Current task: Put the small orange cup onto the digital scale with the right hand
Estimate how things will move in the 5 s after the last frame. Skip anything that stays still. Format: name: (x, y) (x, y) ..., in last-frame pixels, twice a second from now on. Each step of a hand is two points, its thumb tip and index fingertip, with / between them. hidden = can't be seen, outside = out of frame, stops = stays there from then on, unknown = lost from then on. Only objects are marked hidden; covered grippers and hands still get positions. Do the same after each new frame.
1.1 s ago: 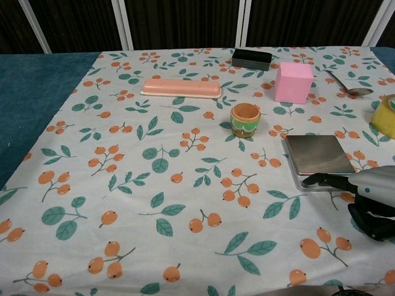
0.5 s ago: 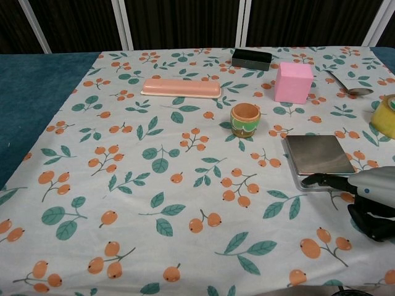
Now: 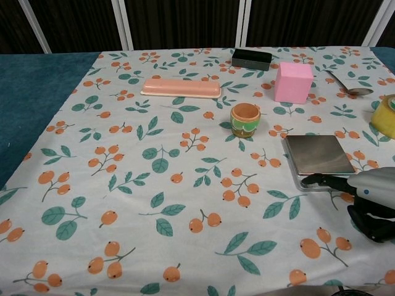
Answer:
small orange cup with green band: (245, 120) (245, 120) (245, 120) (245, 120) (245, 120) (245, 120) (245, 120) (245, 120) (238, 116) (265, 109) (295, 125)
right five-fingered robot hand: (350, 208)/(302, 183) (351, 209)/(302, 183) (348, 209)/(301, 184) (346, 201)/(301, 175) (341, 178)/(302, 138) (323, 122)/(299, 62) (279, 120)/(260, 71) (254, 136)/(235, 94) (239, 126)/(227, 101) (267, 122)/(253, 93) (298, 138)/(281, 110)

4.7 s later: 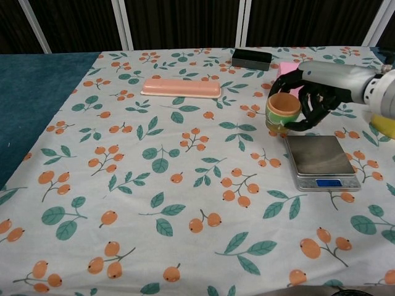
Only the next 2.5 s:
small orange cup with green band: (283, 113) (303, 133) (310, 139) stops
right five-fingered robot hand: (285, 126)/(269, 97) (306, 147)/(288, 119) (317, 154)/(293, 123) (329, 147)/(301, 102) outside outside

